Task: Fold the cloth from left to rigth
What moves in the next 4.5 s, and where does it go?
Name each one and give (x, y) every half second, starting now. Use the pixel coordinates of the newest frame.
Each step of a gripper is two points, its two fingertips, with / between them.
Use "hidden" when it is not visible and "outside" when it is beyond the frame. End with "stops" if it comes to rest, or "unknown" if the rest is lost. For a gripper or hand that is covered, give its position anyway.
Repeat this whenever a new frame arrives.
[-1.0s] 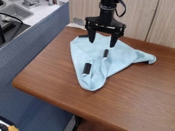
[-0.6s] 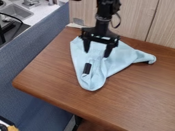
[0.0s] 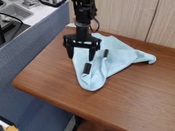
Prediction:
light blue cloth: (103, 58) (103, 58) (103, 58) (102, 58) (101, 58) (108, 54) (112, 57) (112, 58) (111, 58) (111, 57)
black robot gripper: (71, 59)/(91, 61) (76, 66)/(93, 68) (84, 68)/(92, 69) (85, 67)/(89, 68) (85, 60)/(89, 60) (109, 49)/(112, 49) (124, 58)/(127, 59) (121, 63)/(126, 64) (115, 64)/(127, 66) (111, 59)/(129, 61)

